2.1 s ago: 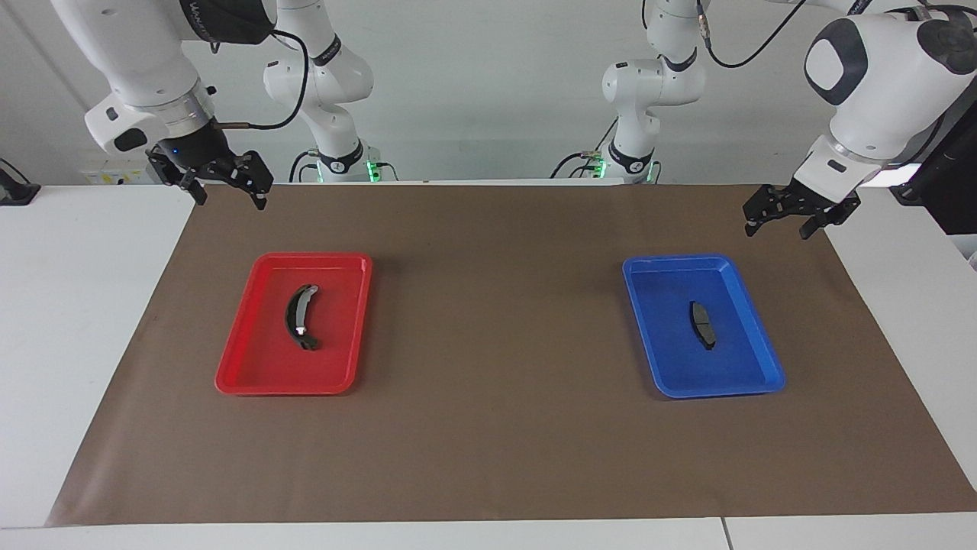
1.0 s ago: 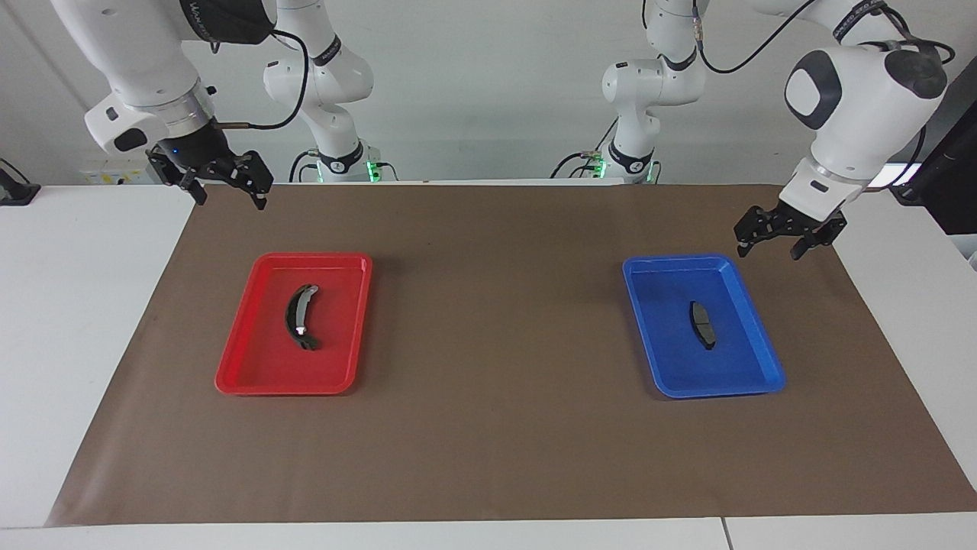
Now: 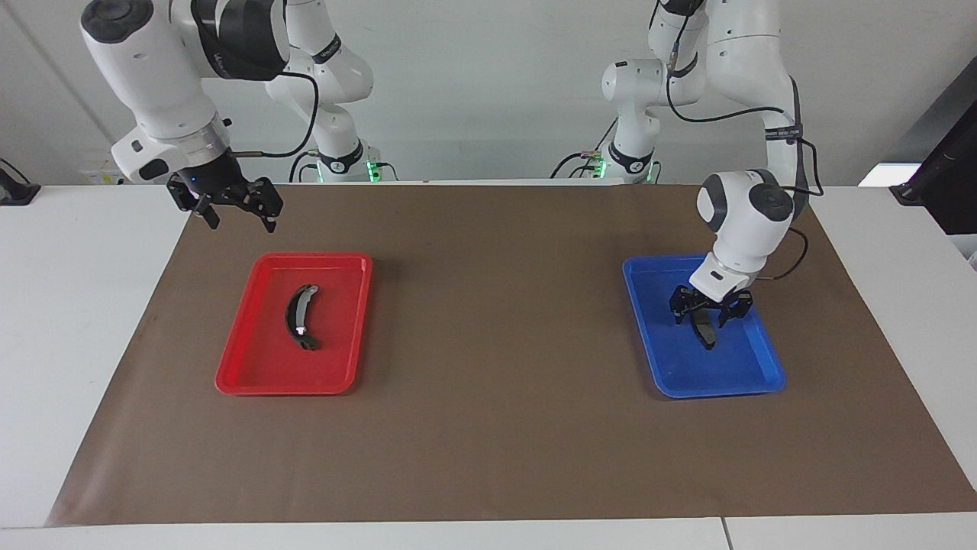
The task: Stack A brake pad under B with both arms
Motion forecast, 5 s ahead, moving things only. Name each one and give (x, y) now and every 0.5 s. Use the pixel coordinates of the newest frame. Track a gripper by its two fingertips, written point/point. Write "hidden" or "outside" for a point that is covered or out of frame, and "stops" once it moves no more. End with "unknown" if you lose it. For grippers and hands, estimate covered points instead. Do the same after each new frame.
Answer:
small dark brake pad: (702, 324) (701, 321) (705, 306) (591, 308) (526, 320) stops
curved black and silver brake pad: (302, 316) (302, 316) (302, 316) (302, 316) (302, 316) (303, 315) (333, 308) (376, 299) (446, 305) (490, 311) (516, 315)
robot's left gripper: (682, 321)/(720, 324) (690, 322)/(707, 324) (697, 304)/(716, 305) (581, 308)/(598, 308) (512, 321)/(529, 321) (507, 322)/(537, 322) (594, 302)/(637, 298) (704, 266)/(749, 263) (744, 229)/(793, 228) (742, 221)/(791, 221) (743, 221)/(792, 221)
robot's right gripper: (215, 224)/(268, 228) (238, 259)/(286, 261) (250, 282)/(297, 283) (261, 304)/(305, 303) (275, 320)/(316, 317) (286, 319)/(313, 315) (286, 316)/(305, 313) (347, 298)/(368, 297) (429, 299)/(450, 299) (480, 313)/(499, 314) (500, 316)/(518, 317)

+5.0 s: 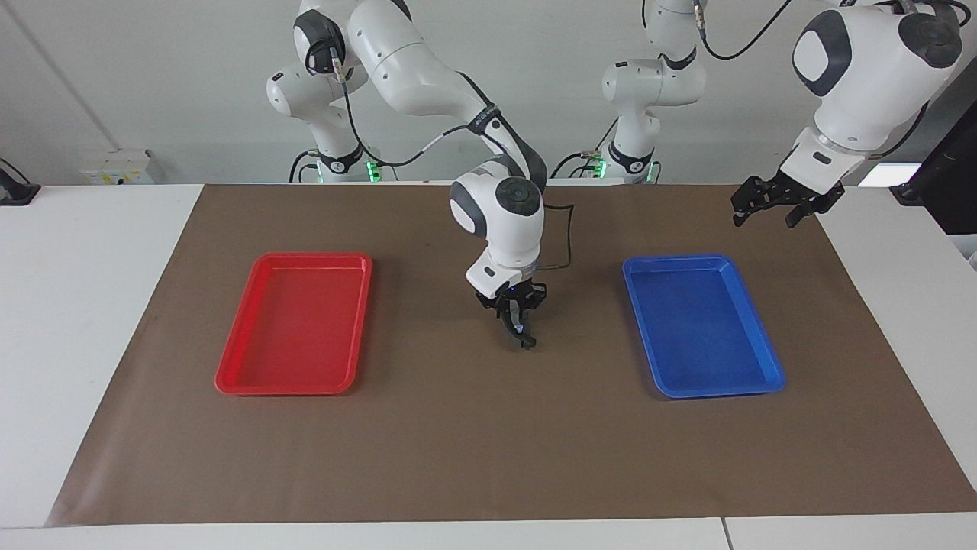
robot's right gripper: (499, 316)/(518, 317) (502, 315)/(521, 316) (501, 317)/(520, 317) (500, 317)/(522, 317) (488, 315)/(528, 316) (408, 313)/(454, 321) (293, 282)/(341, 292) (210, 243)/(261, 251) (204, 196)/(255, 205) (207, 197)/(260, 204) (209, 199)/(264, 206)

